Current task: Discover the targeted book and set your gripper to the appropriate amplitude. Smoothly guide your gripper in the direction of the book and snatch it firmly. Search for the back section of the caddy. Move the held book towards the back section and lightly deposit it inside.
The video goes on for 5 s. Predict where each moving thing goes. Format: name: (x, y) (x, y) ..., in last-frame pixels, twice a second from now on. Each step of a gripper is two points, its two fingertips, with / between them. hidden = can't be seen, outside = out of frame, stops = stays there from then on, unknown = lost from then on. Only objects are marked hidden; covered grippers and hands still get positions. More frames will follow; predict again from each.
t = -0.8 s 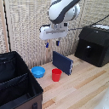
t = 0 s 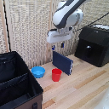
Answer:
dark blue book: (63, 63) (63, 63) (63, 63) (63, 63) (62, 63) (63, 60) (66, 50) (66, 40) (63, 34) (58, 30) (56, 23)
gripper: (62, 47)/(54, 49) (66, 50)/(58, 52) (66, 55)/(58, 57) (65, 60)/(58, 62) (64, 60)/(59, 61) (63, 57)/(62, 57) (67, 47)/(65, 47) (68, 36)/(66, 36) (67, 29)/(65, 28) (60, 26)/(58, 26) (61, 19)/(58, 18)

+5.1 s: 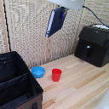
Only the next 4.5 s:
dark blue book: (56, 21) (47, 23) (37, 27) (28, 28) (19, 30) (9, 35) (4, 47) (8, 55) (7, 59) (10, 81)
gripper: (60, 18)/(58, 17) (51, 19)/(49, 17) (41, 24)/(39, 23) (34, 25)/(32, 23) (25, 25)/(23, 22) (13, 31)/(11, 29) (7, 43)/(5, 41) (11, 51)/(9, 49) (8, 55)/(6, 53) (14, 55)/(7, 51)

